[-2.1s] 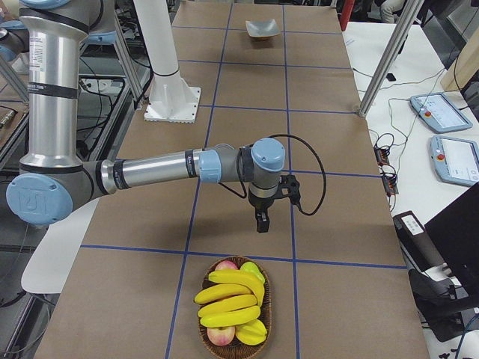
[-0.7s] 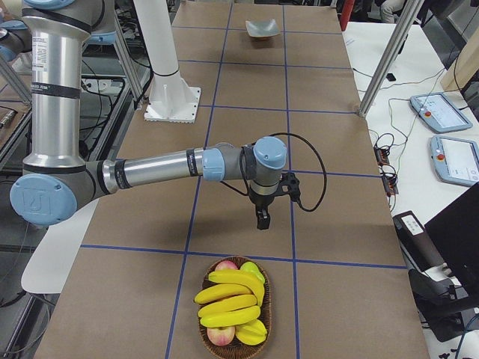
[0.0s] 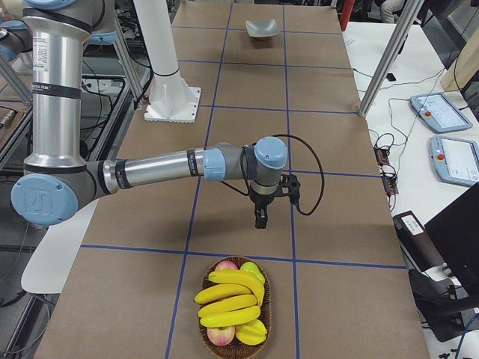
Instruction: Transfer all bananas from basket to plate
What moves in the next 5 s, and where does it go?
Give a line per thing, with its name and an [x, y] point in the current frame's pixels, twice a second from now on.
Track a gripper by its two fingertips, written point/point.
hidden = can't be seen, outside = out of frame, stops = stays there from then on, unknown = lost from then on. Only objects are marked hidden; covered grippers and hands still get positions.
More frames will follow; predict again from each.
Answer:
curved yellow banana: [242, 282] [242, 282] [242, 282] [242, 282] [242, 282] [242, 282] [242, 282] [242, 282] [242, 282] [246, 279] [251, 275]
robot's right gripper: [257, 202]/[259, 226] [256, 206]/[259, 229] [248, 222]/[251, 246] [241, 239]/[242, 263] [240, 248]/[240, 272] [237, 256]/[236, 280] [234, 260]/[233, 283] [232, 262]/[230, 286] [231, 266]/[229, 287] [230, 272]/[229, 287] [235, 267]/[235, 280]

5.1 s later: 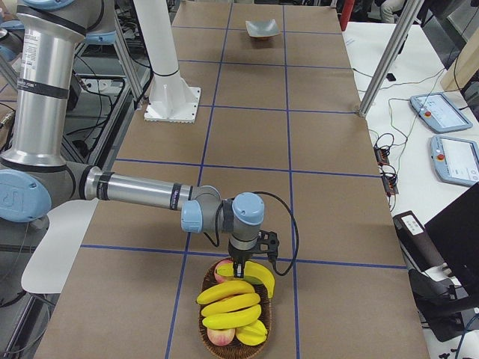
curved yellow banana: [251, 274] [272, 240] [290, 204] [290, 154] [288, 110] [280, 93] [273, 82] [271, 74] [270, 69] [268, 66] [267, 64]
robot's left gripper: outside outside outside/[276, 2] [284, 10]/[285, 13] [284, 28]/[287, 31] [286, 42]/[288, 43] [284, 49]/[288, 47] [275, 55]/[283, 49] [272, 55]/[279, 47] [270, 58]/[277, 49] [269, 59]/[276, 49]
robot's right gripper: [237, 265]/[236, 278] [254, 240]/[254, 253] [277, 197]/[278, 208] [284, 145]/[286, 155] [276, 106]/[277, 114] [268, 89]/[268, 98] [262, 80]/[262, 89] [257, 68]/[257, 78] [255, 62]/[255, 72] [253, 59]/[253, 69] [253, 58]/[253, 68]

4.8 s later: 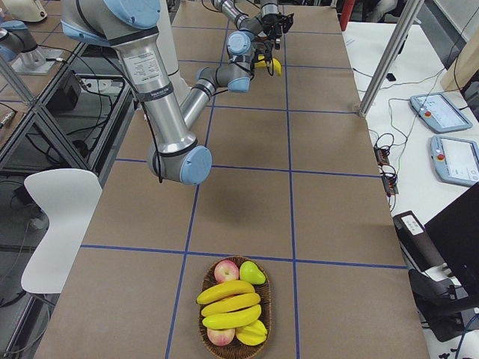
curved yellow banana: [267, 64] [267, 64] [266, 63] [266, 62] [265, 63] [265, 63] [268, 51] [271, 36] [271, 29] [272, 22] [266, 19]
robot's left gripper: [270, 58]/[277, 49] [267, 60]/[274, 50] [265, 64]/[271, 54] [264, 65]/[270, 56] [265, 66]/[268, 62] [265, 67]/[267, 63] [271, 57]/[273, 54] [277, 38]/[279, 37] [276, 29]/[278, 29] [277, 22]/[278, 24] [268, 15]/[270, 18]
robot's right gripper: [253, 59]/[253, 68] [252, 58]/[253, 68] [252, 57]/[252, 67] [251, 56]/[251, 66] [251, 56]/[251, 66] [250, 50]/[251, 70] [253, 65]/[253, 86] [260, 87]/[258, 107] [263, 97]/[261, 117] [265, 102]/[262, 122] [265, 103]/[263, 123]

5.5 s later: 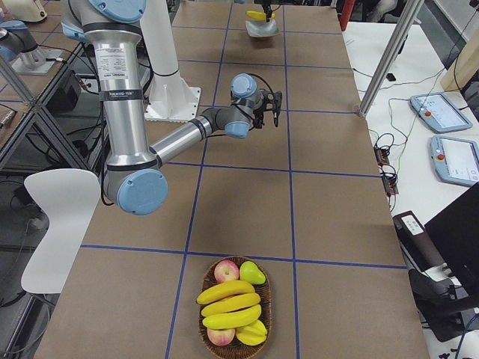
curved yellow banana: [260, 16] [260, 21] [260, 26] stops
robot's left gripper: [265, 15]/[266, 19] [264, 19]/[266, 23] [263, 20]/[265, 24] [265, 20]/[267, 26] [267, 17]/[270, 26] [270, 18]/[272, 26] stops
robot's right gripper: [266, 105]/[263, 124] [266, 106]/[263, 126] [266, 108]/[262, 128] [266, 117]/[262, 137] [267, 141]/[263, 162] [269, 188]/[267, 212] [254, 245]/[253, 274] [232, 280]/[230, 311] [216, 292]/[216, 324] [214, 302]/[216, 334] [212, 304]/[211, 337]

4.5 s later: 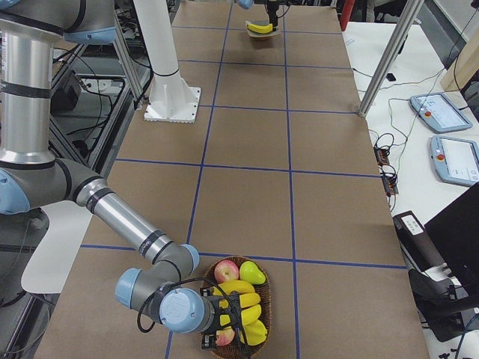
straighter bright yellow banana: [233, 319] [233, 319] [233, 319] [233, 319] [234, 319] [236, 319] [246, 310] [264, 292] [281, 258] [291, 210] [294, 160]
robot's left gripper: [270, 21]/[273, 28] [270, 21]/[273, 28] [270, 21]/[273, 28] [270, 21]/[273, 28] [270, 21]/[273, 29] [270, 21]/[273, 29] [270, 21]/[273, 28] [271, 21]/[274, 28] [279, 24]/[283, 31] [284, 37]/[289, 42] [285, 45]/[292, 48]
robot's right gripper: [214, 302]/[216, 335] [212, 304]/[211, 337] [214, 306]/[212, 337] [215, 307]/[214, 337] [216, 308]/[215, 336] [216, 313]/[215, 333] [227, 312]/[228, 326] [244, 295]/[245, 309] [264, 252]/[265, 265] [289, 187]/[289, 198] [296, 146]/[296, 155]

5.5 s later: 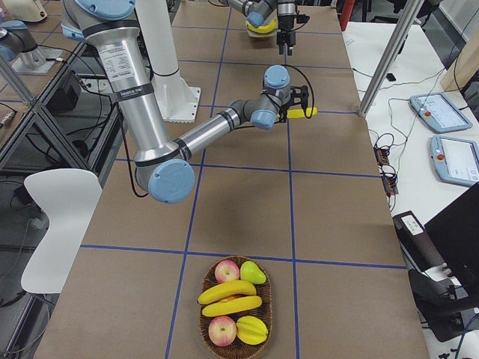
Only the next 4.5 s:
straighter bright yellow banana: [297, 113] [286, 98] [275, 84] [272, 80] [269, 76] [269, 72] [269, 69] [269, 69] [269, 68] [266, 60]
robot's left gripper: [281, 53]/[289, 54] [279, 57]/[288, 58] [276, 62]/[286, 62] [275, 66]/[286, 66] [272, 62]/[283, 62] [273, 64]/[284, 64] [273, 66]/[283, 66] [275, 68]/[280, 68] [275, 68]/[279, 68] [271, 60]/[274, 61]
robot's right gripper: [286, 113]/[286, 121] [270, 92]/[269, 100] [262, 83]/[261, 90] [259, 77]/[258, 84] [254, 77]/[254, 84] [254, 72]/[254, 80] [255, 69]/[255, 76] [255, 69]/[255, 76] [253, 63]/[253, 80] [256, 76]/[255, 93]

